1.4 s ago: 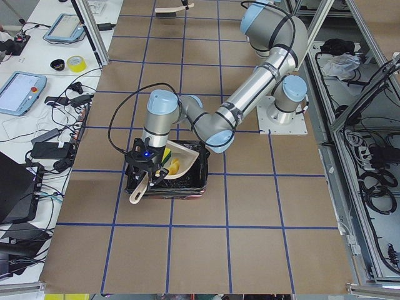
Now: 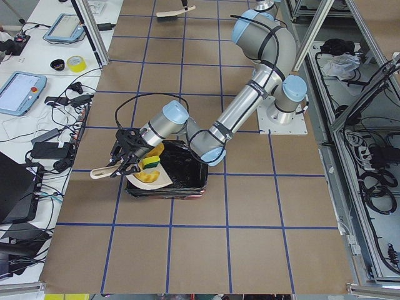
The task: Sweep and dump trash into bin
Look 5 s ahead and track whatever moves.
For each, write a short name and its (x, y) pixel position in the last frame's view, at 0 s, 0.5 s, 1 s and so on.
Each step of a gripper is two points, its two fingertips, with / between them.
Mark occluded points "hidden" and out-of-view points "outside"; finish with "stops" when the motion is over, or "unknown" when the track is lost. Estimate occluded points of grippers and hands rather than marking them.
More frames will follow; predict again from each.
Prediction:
beige dustpan: (139, 167) (136, 160) (134, 153) (136, 120) (139, 96) (141, 93) (143, 91) (145, 91) (148, 91) (150, 92) (153, 92)
yellow-green sponge: (151, 163) (157, 166) (163, 169) stops
yellow-brown potato: (154, 150) (167, 153) (179, 156) stops
curved croissant: (147, 176) (164, 178) (182, 180) (186, 180) stops
robot's left gripper: (110, 174)/(106, 167) (105, 165)/(102, 157) (103, 158)/(100, 151) (106, 121)/(101, 115) (124, 106)/(117, 103) (136, 107)/(129, 105) (140, 106)/(134, 105) (146, 105)/(140, 105) (147, 107)/(141, 107) stops
robot's right gripper: (186, 9)/(185, 2) outside outside outside outside stops

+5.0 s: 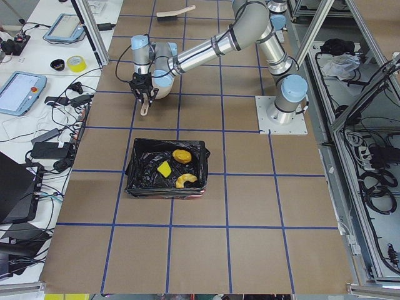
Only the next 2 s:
robot's left gripper: (149, 106)/(143, 106) (149, 103)/(140, 102) (148, 84)/(140, 79) (157, 65)/(151, 52) (176, 65)/(174, 54)

